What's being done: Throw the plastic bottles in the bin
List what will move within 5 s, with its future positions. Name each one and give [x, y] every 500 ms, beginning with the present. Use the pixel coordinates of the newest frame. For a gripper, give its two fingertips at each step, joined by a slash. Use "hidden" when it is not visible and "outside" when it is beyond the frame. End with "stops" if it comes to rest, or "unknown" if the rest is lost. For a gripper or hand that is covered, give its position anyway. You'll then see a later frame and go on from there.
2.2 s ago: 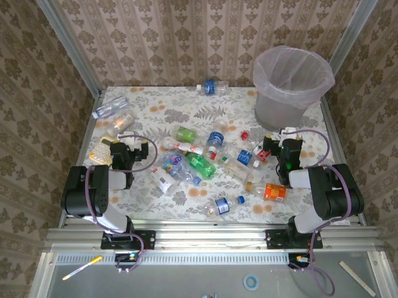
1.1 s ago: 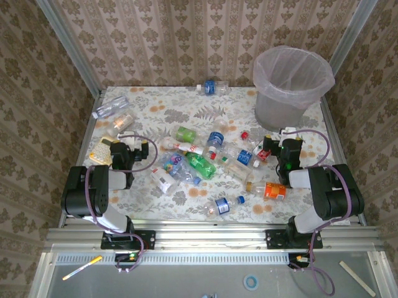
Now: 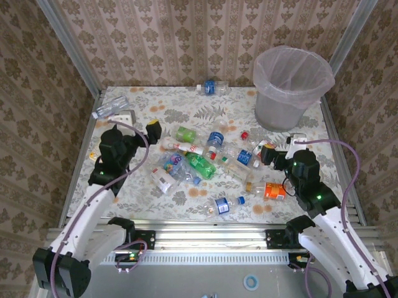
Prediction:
blue-label bottle with white cap: [213, 88] [213, 88] [213, 88] [213, 88] [213, 88] [213, 88] [213, 88] [212, 88] [208, 92] [201, 102] [194, 114]
robot's left gripper: [133, 121]/[156, 121] [156, 114]/[172, 105] [175, 97]/[187, 85] [185, 90]/[195, 80] [186, 91]/[194, 83] [189, 88]/[196, 81] [191, 90]/[196, 82] [194, 88]/[200, 80] [191, 91]/[195, 85] [186, 103]/[190, 97] [181, 107]/[185, 101]
robot's right gripper: [267, 145]/[291, 146] [259, 145]/[284, 144] [250, 138]/[274, 135] [222, 116]/[243, 115] [218, 102]/[232, 104] [218, 90]/[231, 93] [221, 80]/[233, 84] [216, 84]/[228, 89] [212, 89]/[222, 93] [205, 100]/[215, 103] [190, 124]/[204, 122]

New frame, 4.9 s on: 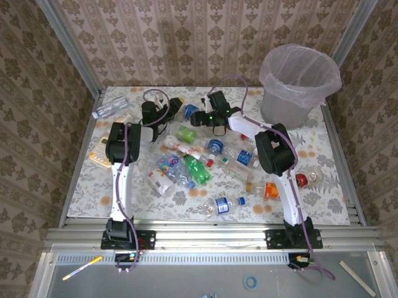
blue-label bottle with white cap: [193, 114] [197, 116] [199, 120] [201, 121] [203, 120] [205, 118] [205, 97] [243, 76] hidden hidden hidden
robot's left gripper: [180, 107]/[183, 101] [186, 101]/[190, 96] [193, 103]/[197, 98] [197, 103]/[201, 97] [198, 104]/[202, 98] [187, 77]/[192, 71] [158, 46]/[169, 46] [130, 58]/[153, 70] [128, 80]/[152, 91] [134, 82]/[156, 91] [118, 96]/[137, 89]
robot's right gripper: [192, 120]/[205, 120] [195, 120]/[211, 116] [204, 118]/[220, 111] [200, 124]/[215, 118] [201, 126]/[213, 122] [205, 126]/[214, 123] [197, 104]/[208, 100] [228, 82]/[243, 77] [289, 53]/[307, 53] [277, 68]/[299, 70] [260, 78]/[287, 78]

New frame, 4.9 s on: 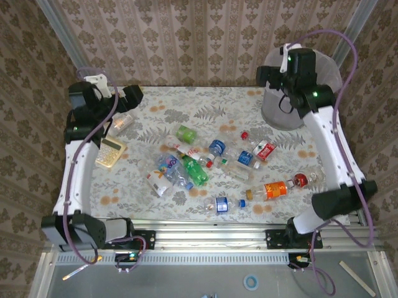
clear bottle with beige label: [121, 123] [121, 123] [121, 123] [121, 123] [122, 124] [122, 125] [143, 117] [179, 105] [211, 96] [225, 101] [235, 108]
robot's left gripper: [121, 94]/[140, 89] [103, 96]/[125, 91] [108, 117]/[129, 116] [109, 118]/[128, 119] [113, 122]/[129, 124] [119, 123]/[129, 124] [127, 125]/[137, 126] [150, 96]/[160, 99] [214, 100]/[222, 108] [227, 104]/[234, 113] [232, 112]/[238, 121]
robot's right gripper: [264, 71]/[291, 72] [242, 106]/[267, 103] [237, 114]/[260, 111] [231, 127]/[253, 122] [227, 131]/[249, 127] [227, 132]/[249, 128] [227, 133]/[249, 130] [220, 122]/[239, 122] [228, 113]/[246, 114] [234, 117]/[252, 119] [238, 110]/[254, 114]

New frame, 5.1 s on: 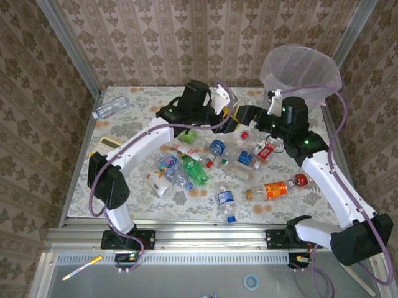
clear bottle with beige label: [236, 110] [239, 112] [255, 103] [281, 87] [301, 71] [310, 55] hidden hidden hidden hidden hidden
robot's left gripper: [233, 114]/[239, 123] [236, 117]/[241, 126] [235, 112]/[245, 129] [199, 96]/[213, 112] [168, 107]/[186, 118] [158, 108]/[177, 117] [146, 107]/[167, 110] [146, 107]/[166, 110] [131, 112]/[152, 108] [110, 104]/[133, 103] [99, 106]/[121, 109]
robot's right gripper: [237, 110]/[253, 114] [237, 109]/[248, 113] [239, 109]/[248, 113] [265, 89]/[279, 90] [297, 64]/[318, 63] [301, 52]/[322, 52] [295, 40]/[313, 41] [288, 34]/[318, 35] [275, 50]/[304, 49] [250, 85]/[276, 78] [241, 99]/[265, 91]

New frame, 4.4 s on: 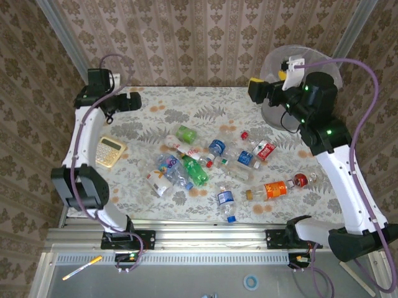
clear unlabeled bottle: hidden hidden [111, 107] [112, 107] [112, 107] [116, 108] [120, 109] [123, 109] [124, 110] [142, 100] [186, 89]
robot's left gripper: [114, 104]/[136, 102] [101, 106]/[123, 108] [96, 107]/[117, 110] [96, 106]/[116, 109] [101, 106]/[120, 109] [104, 106]/[121, 108] [112, 102]/[129, 102] [114, 115]/[132, 115] [120, 117]/[130, 117] [133, 110]/[142, 111] [192, 99]/[199, 105]
robot's right gripper: [253, 79]/[279, 73] [242, 98]/[266, 90] [233, 107]/[255, 99] [226, 107]/[248, 99] [221, 110]/[243, 101] [220, 112]/[241, 101] [220, 114]/[242, 103] [223, 116]/[244, 105] [226, 119]/[248, 107] [230, 120]/[253, 111] [250, 118]/[272, 116]

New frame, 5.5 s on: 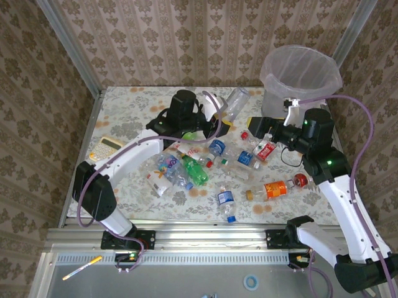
clear unlabeled bottle: [233, 107] [246, 116] [251, 122] [256, 125] [273, 118] [293, 94] hidden hidden hidden hidden hidden
robot's left gripper: [226, 116]/[232, 125] [240, 128]/[244, 137] [243, 133]/[247, 142] [239, 124]/[247, 144] [194, 109]/[209, 122] [158, 119]/[178, 125] [151, 126]/[172, 130] [146, 128]/[167, 130] [148, 129]/[169, 131] [145, 134]/[166, 133] [143, 137]/[164, 136]
robot's right gripper: [249, 119]/[266, 120] [245, 114]/[259, 116] [247, 111]/[255, 113] [254, 114]/[261, 115] [275, 104]/[287, 102] [292, 81]/[309, 77] [288, 65]/[304, 61] [293, 51]/[309, 49] [284, 36]/[313, 32] [271, 53]/[300, 46] [262, 77]/[289, 68]

